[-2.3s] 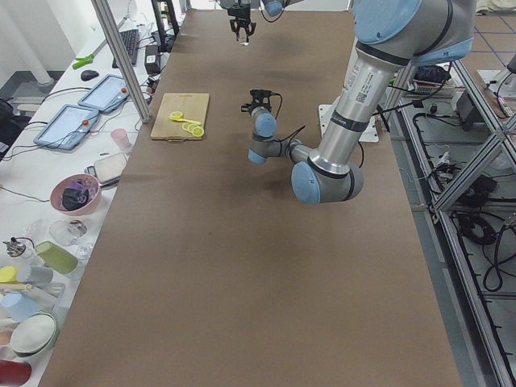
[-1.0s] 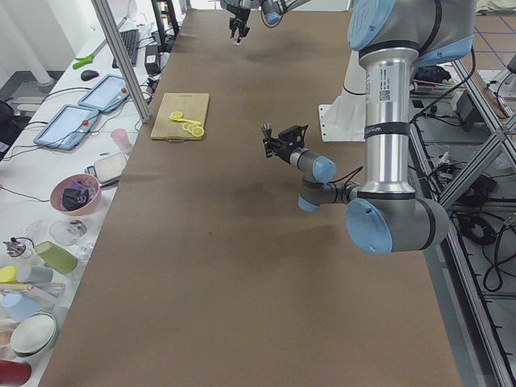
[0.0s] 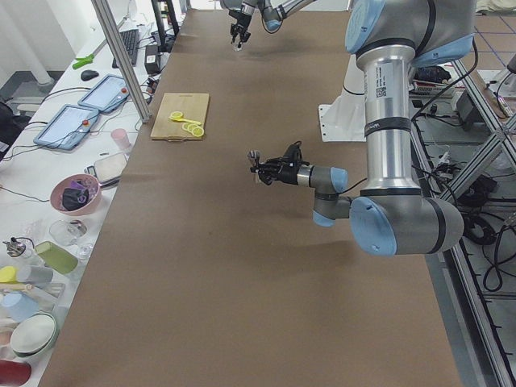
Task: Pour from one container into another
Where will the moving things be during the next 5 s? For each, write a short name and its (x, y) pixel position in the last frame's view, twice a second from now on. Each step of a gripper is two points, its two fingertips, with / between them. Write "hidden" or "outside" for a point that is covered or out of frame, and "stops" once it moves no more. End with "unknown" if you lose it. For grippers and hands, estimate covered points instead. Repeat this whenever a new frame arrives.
steel jigger: (256, 166) (252, 177) (249, 189) (248, 195) (246, 195) (245, 196) (245, 197) stops
small clear glass: (237, 44) (238, 45) (240, 46) (244, 45) (247, 43) stops
robot's left gripper: (249, 175)/(251, 171) (247, 185)/(248, 181) (246, 195)/(247, 191) (244, 199)/(245, 196) (242, 199)/(243, 195) (241, 200)/(242, 196) stops
robot's right gripper: (237, 51)/(231, 47) (237, 52)/(231, 49) (241, 51)/(236, 47) (246, 49)/(240, 46) (249, 48)/(243, 45) (250, 48)/(245, 45) stops

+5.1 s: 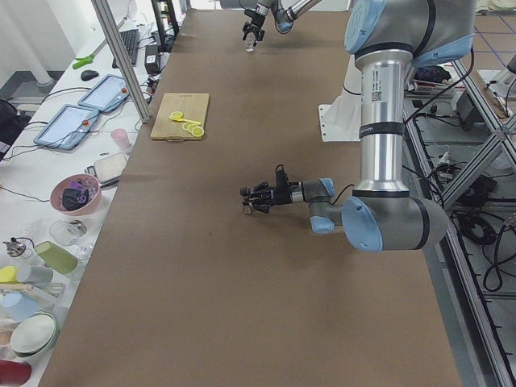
robot's left gripper: (242, 203)/(243, 198) (243, 204)/(243, 194) (245, 205)/(246, 188) (246, 203)/(247, 185) (247, 197)/(249, 179) (243, 178)/(250, 161) (236, 169)/(246, 153) (228, 158)/(240, 144) (225, 149)/(238, 135) (221, 141)/(234, 128) (207, 143)/(223, 133)
robot's right gripper: (253, 48)/(243, 42) (255, 45)/(246, 40) (258, 40)/(249, 35) (262, 34)/(254, 31) (267, 29)/(262, 24) (272, 23)/(270, 18) (272, 11)/(276, 5) (274, 10)/(278, 3) stops

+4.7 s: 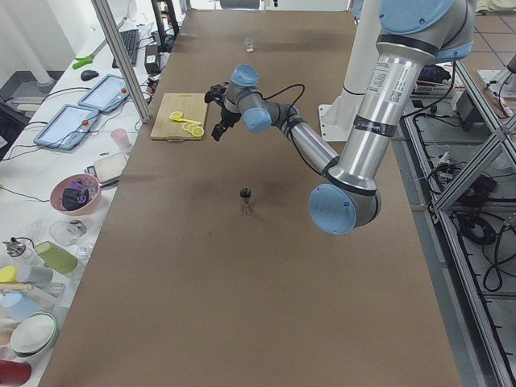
robot's left gripper: (218, 140)/(231, 128) (200, 146)/(218, 137) (189, 167)/(210, 158) (183, 205)/(203, 189) (214, 267)/(226, 239) (241, 283)/(246, 252) (248, 286)/(253, 255) (247, 289)/(252, 258) (245, 287)/(251, 256) (245, 287)/(250, 256) (242, 285)/(247, 254)

